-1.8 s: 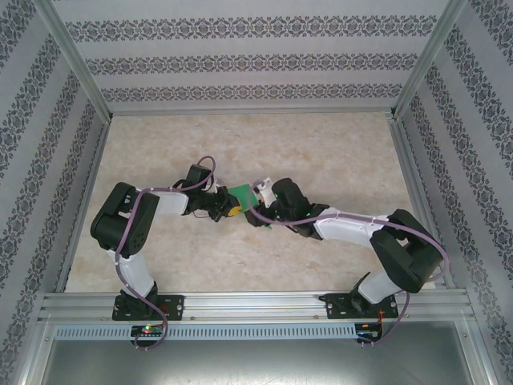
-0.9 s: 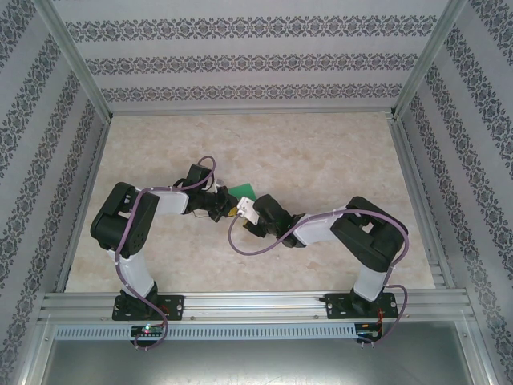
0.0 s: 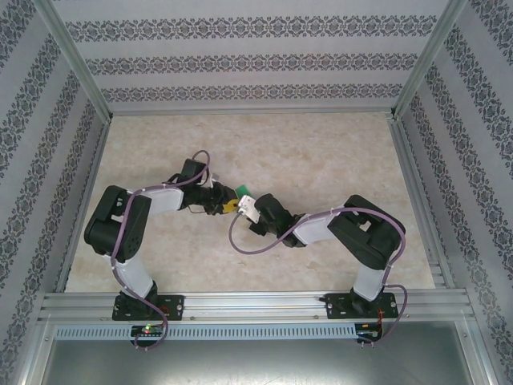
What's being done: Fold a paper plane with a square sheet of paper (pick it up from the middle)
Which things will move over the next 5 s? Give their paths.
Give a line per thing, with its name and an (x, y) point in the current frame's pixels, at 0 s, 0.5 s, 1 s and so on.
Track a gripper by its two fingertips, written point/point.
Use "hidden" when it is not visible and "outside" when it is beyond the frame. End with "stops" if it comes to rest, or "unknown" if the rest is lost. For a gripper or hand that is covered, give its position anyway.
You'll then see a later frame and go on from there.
robot's left gripper: (236, 205)/(239, 201) (217, 195)/(222, 187) (225, 207)/(229, 202) (233, 209)/(236, 205) (234, 208)/(237, 205) stops
robot's right gripper: (251, 213)/(252, 212) (250, 213)/(251, 211) (246, 217)/(249, 215) (244, 215)/(246, 214) (242, 216)/(242, 216) (240, 217)/(240, 217) (238, 217)/(238, 217) (238, 217)/(238, 217) (239, 217)/(241, 217) (242, 220)/(245, 220) (242, 218)/(245, 219)

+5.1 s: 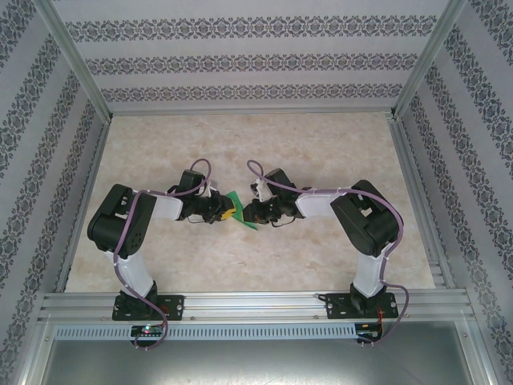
robot's right gripper: (243, 219)/(245, 219) (244, 223)/(245, 223) (243, 223)/(245, 224) (243, 223)/(245, 224) (243, 223)/(245, 224) (245, 224)/(247, 225) (247, 228)/(248, 228) (248, 227)/(251, 228) (251, 232)/(252, 232) (252, 223)/(255, 223) (241, 221)/(241, 221)

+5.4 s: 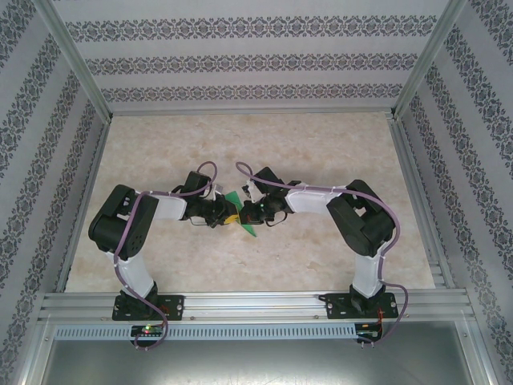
robot's right gripper: (241, 222)/(241, 222) (243, 224)/(243, 224) (244, 226)/(244, 226) (254, 235)/(254, 235) (255, 229)/(255, 229) (246, 229)/(246, 229) (260, 241)/(260, 241) (245, 218)/(245, 218) (246, 224)/(246, 224) stops

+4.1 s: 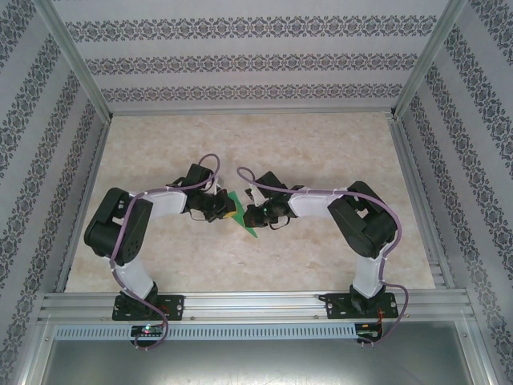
robot's left gripper: (236, 212)/(237, 211) (239, 212)/(240, 211) (236, 212)/(237, 212) (223, 204)/(224, 203) (210, 196)/(211, 195) (213, 191)/(214, 191) (231, 204)/(231, 203) (231, 206)/(231, 205) (230, 205)/(230, 205) (230, 204)/(231, 203) (211, 187)/(229, 180)
robot's right gripper: (246, 224)/(246, 224) (246, 225)/(246, 225) (247, 225)/(247, 225) (247, 225)/(247, 225) (247, 225)/(247, 225) (246, 222)/(246, 222) (242, 217)/(242, 217) (234, 214)/(234, 214) (243, 223)/(243, 223) (260, 229)/(260, 229) (271, 186)/(293, 187)

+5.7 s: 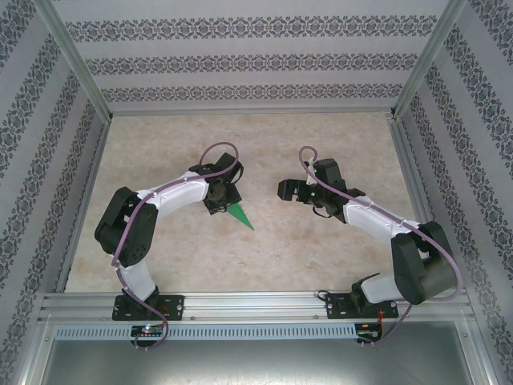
green folded paper: (232, 205) (232, 205) (242, 198) (252, 191) (254, 200) (251, 218) stops
robot's left gripper: (219, 207)/(234, 201) (218, 214)/(225, 208) (225, 205)/(226, 205) (236, 189)/(236, 188) (249, 206)/(250, 205) (244, 219)/(244, 219) stops
robot's right gripper: (281, 188)/(304, 191) (280, 190)/(302, 193) (279, 191)/(300, 194) (281, 193)/(302, 196) (276, 191)/(292, 194) (257, 217)/(270, 216) (253, 221)/(263, 220) (250, 224)/(259, 223) (252, 226)/(261, 225) (250, 224)/(263, 222) (250, 224)/(264, 221)

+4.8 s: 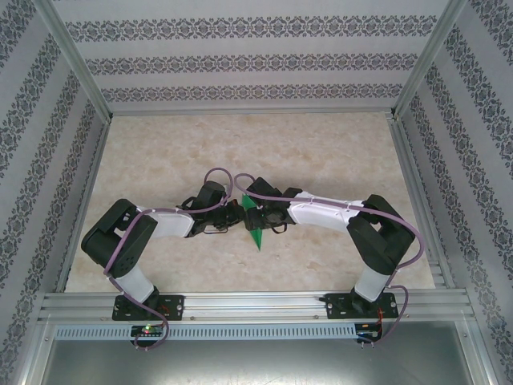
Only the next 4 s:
green folded paper: (252, 219) (252, 221) (252, 221) (252, 221) (252, 221) (252, 221) (259, 218) (265, 216) (267, 217)
robot's left gripper: (246, 216)/(246, 216) (244, 218)/(245, 218) (245, 218)/(245, 218) (245, 218)/(245, 218) (245, 218)/(245, 218) (245, 218)/(245, 218) (235, 214)/(243, 210) (198, 217)/(219, 205) (195, 219)/(218, 206)
robot's right gripper: (251, 223)/(265, 220) (250, 226)/(261, 224) (251, 223)/(262, 221) (251, 226)/(264, 224) (251, 231)/(262, 230) (256, 232)/(261, 231) (262, 227)/(262, 227) (271, 223)/(274, 222) (270, 224)/(274, 224)

